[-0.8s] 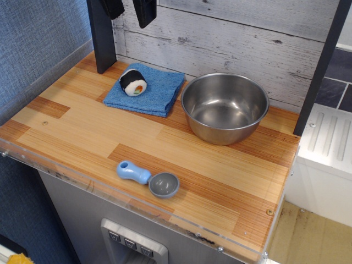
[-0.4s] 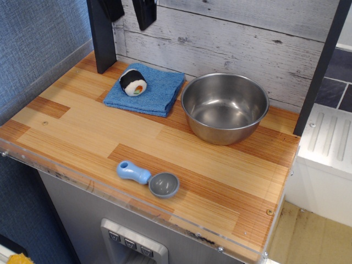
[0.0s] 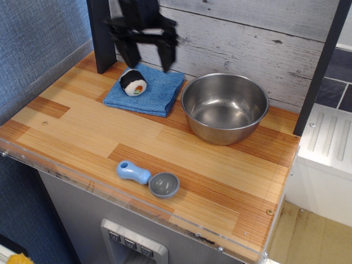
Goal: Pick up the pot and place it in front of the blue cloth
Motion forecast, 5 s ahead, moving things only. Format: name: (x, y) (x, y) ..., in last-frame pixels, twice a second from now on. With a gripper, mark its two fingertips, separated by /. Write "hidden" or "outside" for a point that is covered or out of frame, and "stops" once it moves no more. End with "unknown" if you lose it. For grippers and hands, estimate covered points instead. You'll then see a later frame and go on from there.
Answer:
stainless steel pot: (225, 108) (226, 109) (227, 109) (231, 113) (235, 115) (239, 107) (181, 104) (108, 103) (54, 103) (49, 109) (64, 116)
black robot gripper: (133, 67)/(166, 71) (171, 93)/(207, 100) (175, 114)/(210, 123) (185, 116)/(198, 120) (190, 118)/(198, 120) (191, 106)/(199, 109) (134, 104)/(142, 107) (63, 107)/(71, 109) (10, 109)/(16, 111) (7, 115)/(13, 117) (24, 122)/(33, 124)

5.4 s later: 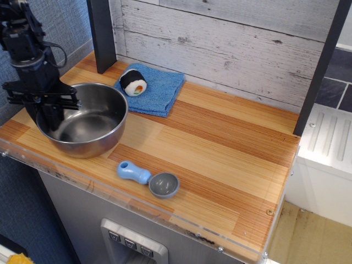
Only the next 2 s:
black robot gripper: (42, 127)/(54, 130) (38, 126)/(69, 131) (34, 113)/(73, 118) (29, 90)/(67, 95) (26, 73)/(64, 79)

